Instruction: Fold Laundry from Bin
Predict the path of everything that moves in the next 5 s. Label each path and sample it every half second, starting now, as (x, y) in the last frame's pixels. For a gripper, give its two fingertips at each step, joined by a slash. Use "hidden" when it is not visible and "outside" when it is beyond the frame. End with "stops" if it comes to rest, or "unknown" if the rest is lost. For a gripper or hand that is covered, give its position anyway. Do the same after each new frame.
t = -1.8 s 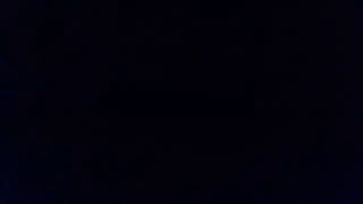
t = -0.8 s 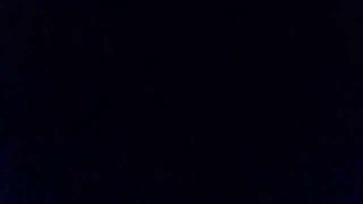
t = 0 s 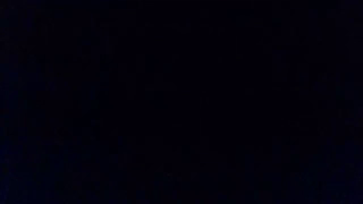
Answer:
black t-shirt: (181, 102) (181, 102) (181, 102) (181, 102) (181, 102) (181, 102) (179, 94) (164, 54) (216, 74) (210, 74) (199, 82)

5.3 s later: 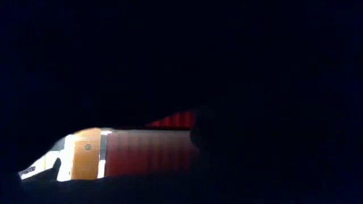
black t-shirt: (187, 96) (181, 100) stops

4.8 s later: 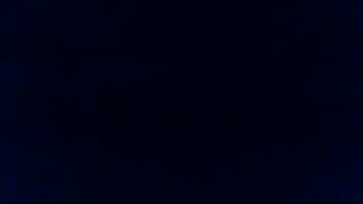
black t-shirt: (181, 102) (181, 102) (181, 102) (181, 102) (181, 102) (179, 99) (172, 92) (159, 74) (150, 68) (164, 88) (183, 99)

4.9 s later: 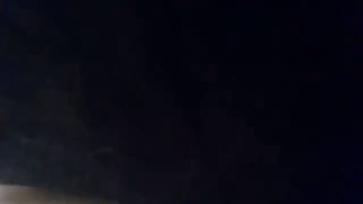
black t-shirt: (183, 100) (184, 97) (185, 95) (185, 95) (185, 95) (185, 95) (185, 95) (185, 95) (185, 95) (185, 95) (194, 89)

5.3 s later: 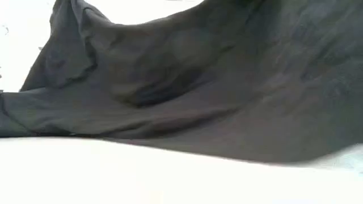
black t-shirt: (207, 79) (196, 65) (198, 65) (200, 68) (195, 70) (187, 70) (199, 73) (190, 51) (199, 48) (203, 58) (208, 67)
left gripper: outside (69, 3)/(71, 3) (82, 7)/(84, 7) outside outside outside outside outside outside outside outside

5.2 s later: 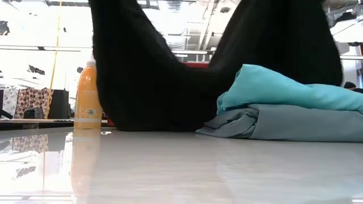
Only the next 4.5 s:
black t-shirt: (210, 71) (193, 84) (207, 112) (202, 87) (184, 71) (197, 117) (204, 144) stops
left gripper: outside outside outside outside outside outside outside outside (102, 78)/(110, 79) (129, 104)/(135, 101)
right gripper: outside outside outside outside outside outside outside outside (315, 19)/(319, 20) (301, 41)/(305, 44)

